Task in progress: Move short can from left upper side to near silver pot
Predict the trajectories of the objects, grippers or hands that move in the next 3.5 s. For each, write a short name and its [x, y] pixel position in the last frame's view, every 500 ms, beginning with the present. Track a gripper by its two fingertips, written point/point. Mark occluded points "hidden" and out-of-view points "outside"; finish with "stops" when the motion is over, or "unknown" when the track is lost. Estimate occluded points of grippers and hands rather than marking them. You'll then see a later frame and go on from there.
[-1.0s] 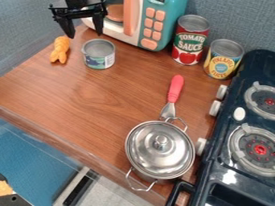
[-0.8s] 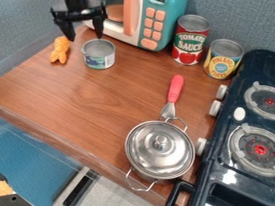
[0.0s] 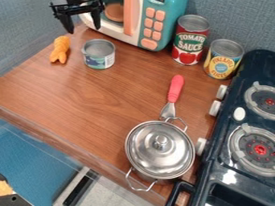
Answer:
short tuna can: [99, 54] [99, 54] [99, 54] [99, 64] [94, 78] [97, 97] [99, 107] [100, 111]
black robot gripper: [71, 33]/[98, 29] [82, 39]/[108, 36] [89, 43]/[115, 41] [84, 57]/[113, 55] [79, 68]/[109, 67] [83, 86]/[114, 85] [86, 94]/[118, 94] [86, 85]/[118, 86]

